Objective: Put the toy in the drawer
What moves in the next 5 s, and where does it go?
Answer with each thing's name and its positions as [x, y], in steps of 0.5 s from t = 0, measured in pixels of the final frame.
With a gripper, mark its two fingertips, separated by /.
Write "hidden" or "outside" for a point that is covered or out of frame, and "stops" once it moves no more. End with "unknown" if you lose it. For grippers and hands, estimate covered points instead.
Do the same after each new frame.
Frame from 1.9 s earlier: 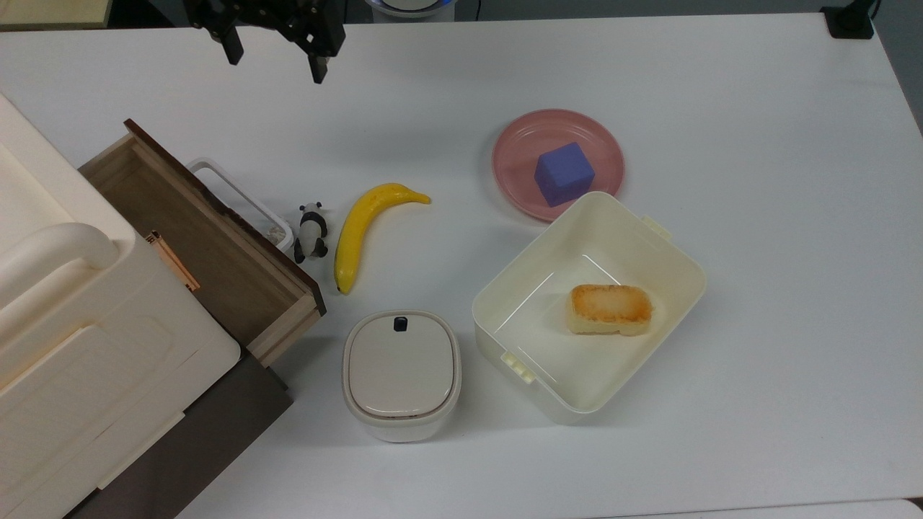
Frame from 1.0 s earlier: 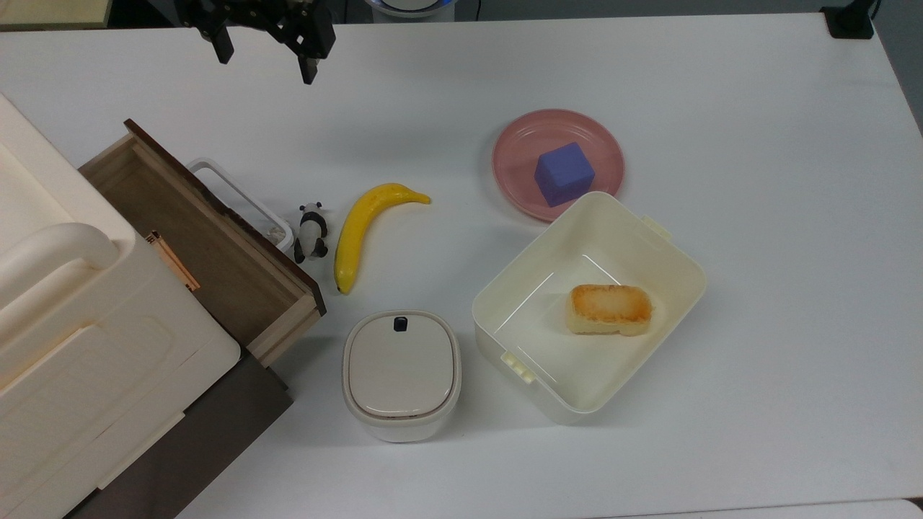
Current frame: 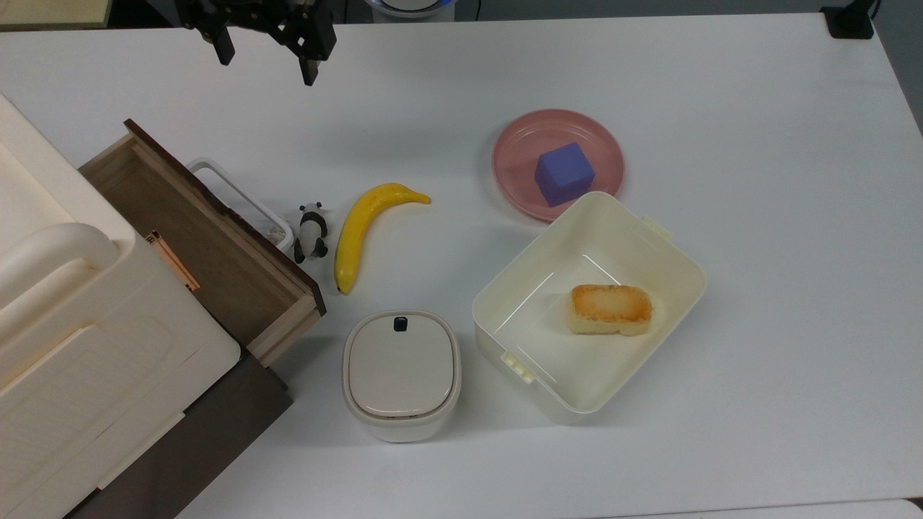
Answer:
black and white toy animal: [312, 232] [312, 232] [312, 232] [312, 232] [312, 232] [312, 232] [312, 232] [309, 234] [303, 230] [308, 199] [321, 153]
small crumpled paper ball: [281, 239] [281, 239] [281, 239] [281, 239] [281, 239] [281, 239] [281, 239] [281, 238] [281, 226] [287, 192] [296, 144]
gripper: [231, 61]/[307, 80] [231, 62]/[308, 80] [237, 64]/[313, 82] [253, 71]/[328, 87] [256, 91]/[330, 105] [262, 148]/[330, 159] [269, 191]/[331, 201] [287, 217]/[328, 221] [298, 223]/[319, 225] [295, 188]/[319, 190] [319, 126]/[345, 126]

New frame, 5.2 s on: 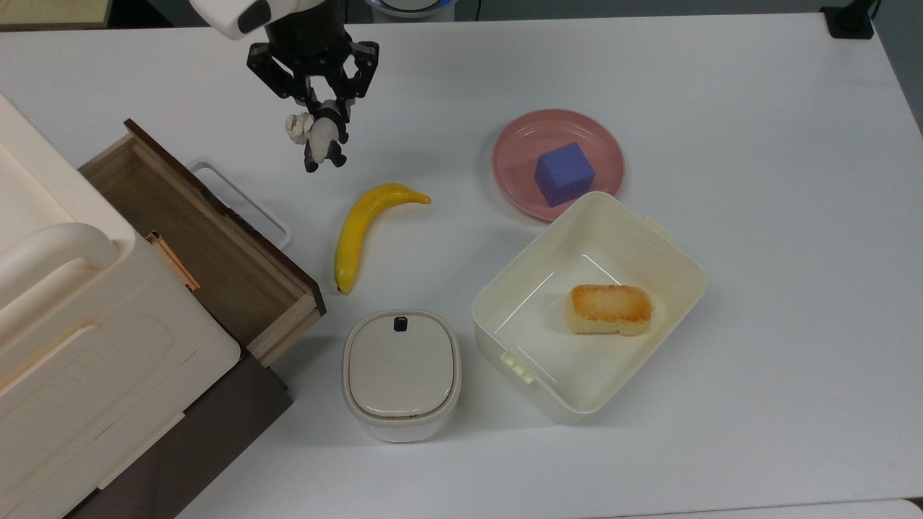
black and white toy animal: [326, 137] [329, 127] [326, 104] [304, 116] [257, 151] [223, 203] [205, 216] [171, 228] [146, 209] stops
small crumpled paper ball: [300, 128] [304, 122] [300, 98] [281, 108] [246, 141] [223, 189] [214, 192] [198, 183] stops
gripper: [319, 117]/[345, 117] [323, 107]/[349, 106] [320, 78]/[346, 75] [308, 95]/[334, 93] [263, 123]/[286, 128] [247, 195]/[265, 205] [236, 202]/[253, 214] [205, 196]/[246, 227] [208, 198]/[251, 228] [269, 168]/[329, 187] [309, 123]/[383, 125]

